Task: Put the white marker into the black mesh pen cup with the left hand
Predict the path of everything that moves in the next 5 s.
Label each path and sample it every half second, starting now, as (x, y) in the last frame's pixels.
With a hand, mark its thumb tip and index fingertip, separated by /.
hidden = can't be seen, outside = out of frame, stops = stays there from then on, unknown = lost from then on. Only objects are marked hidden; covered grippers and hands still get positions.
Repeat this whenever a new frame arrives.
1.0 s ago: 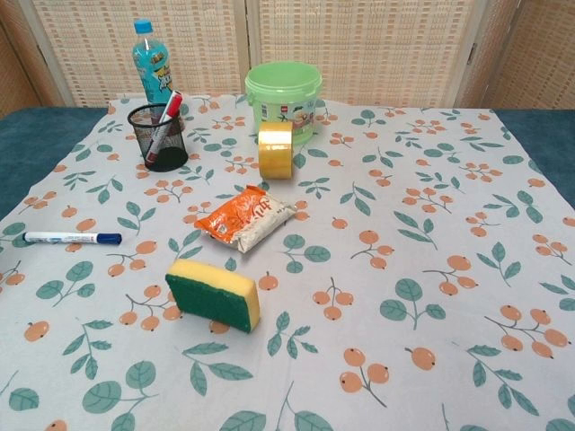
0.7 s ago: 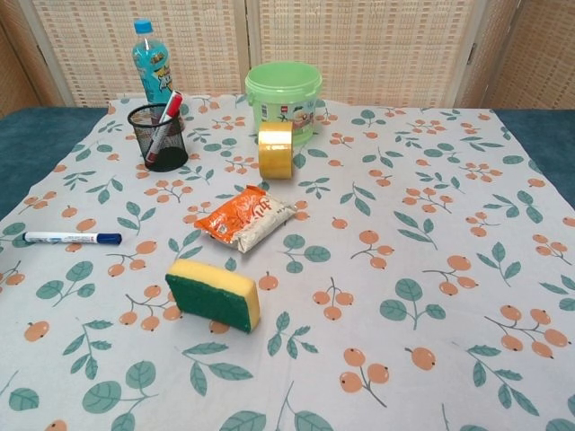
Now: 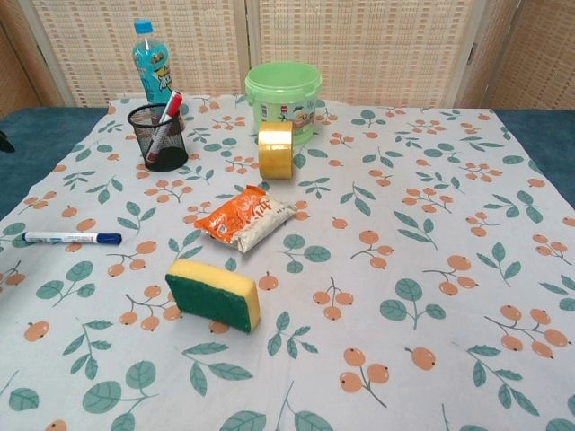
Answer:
white marker with blue cap: (72, 238) (72, 238) (72, 238) (75, 239) (75, 238) (70, 239) (65, 229) (71, 161) (117, 76) (152, 56) (162, 84)
left robot hand: (0, 202)/(14, 151) (79, 223)/(117, 188) (79, 230)/(108, 205) (85, 245)/(111, 221) (94, 242)/(115, 227) (89, 246)/(105, 233) (85, 236)/(101, 227) (87, 163)/(99, 146) (122, 67)/(129, 48) (155, 45)/(159, 26) (166, 73)/(171, 54)

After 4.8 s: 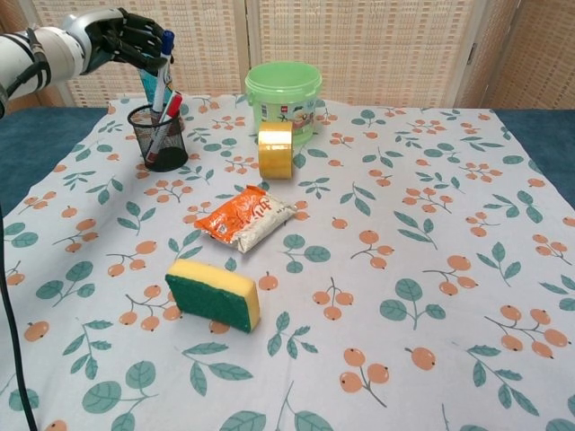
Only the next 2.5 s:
white marker with blue cap: (163, 72) (161, 101) (154, 127) stops
left robot hand: (166, 62)/(172, 43) (165, 90)/(171, 71) (159, 72)/(168, 25) (79, 92)/(117, 54) outside outside

